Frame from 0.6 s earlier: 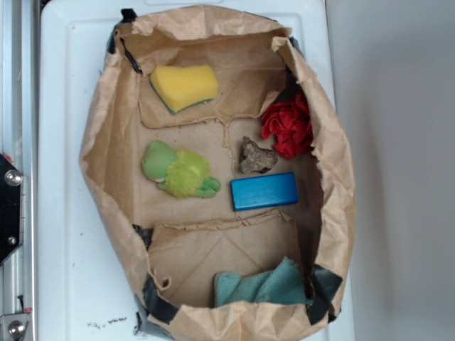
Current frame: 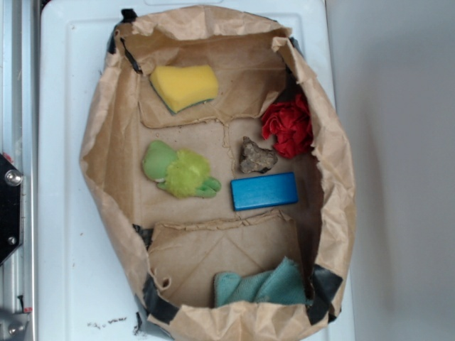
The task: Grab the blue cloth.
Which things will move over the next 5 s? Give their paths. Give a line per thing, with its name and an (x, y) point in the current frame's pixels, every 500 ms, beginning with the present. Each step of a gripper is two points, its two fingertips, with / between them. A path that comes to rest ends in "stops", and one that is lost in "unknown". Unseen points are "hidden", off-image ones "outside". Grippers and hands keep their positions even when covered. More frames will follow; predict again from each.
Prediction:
blue-green cloth: (262, 290) (262, 290) (262, 290) (262, 290) (262, 290) (262, 290) (262, 290) (262, 290) (262, 292) (264, 298) (265, 304)
black robot gripper: outside outside (160, 128)/(160, 217) (204, 144)/(204, 224) (210, 174)/(240, 222) (210, 185)/(267, 207) (210, 167)/(263, 192) (192, 226)/(243, 249) (213, 261)/(263, 277) (227, 286)/(280, 288) (231, 302)/(291, 288)

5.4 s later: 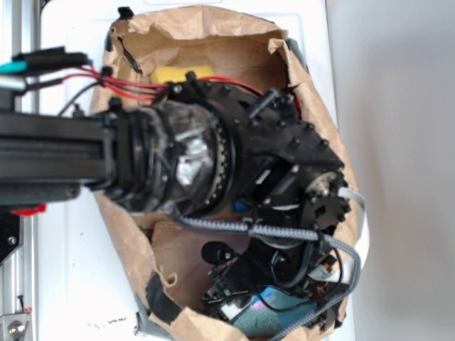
blue-green cloth: (265, 304) (265, 304) (263, 296) (263, 296) (263, 296) (263, 296) hidden hidden hidden (227, 227) hidden
black robot gripper: (231, 302)/(291, 288) (222, 306)/(283, 286) (196, 300)/(252, 277) (194, 302)/(252, 271) (192, 305)/(251, 266) (198, 305)/(254, 264) (237, 298)/(273, 276) (252, 290)/(270, 283) (217, 270)/(231, 270) (223, 243)/(228, 258) (254, 243)/(258, 263)

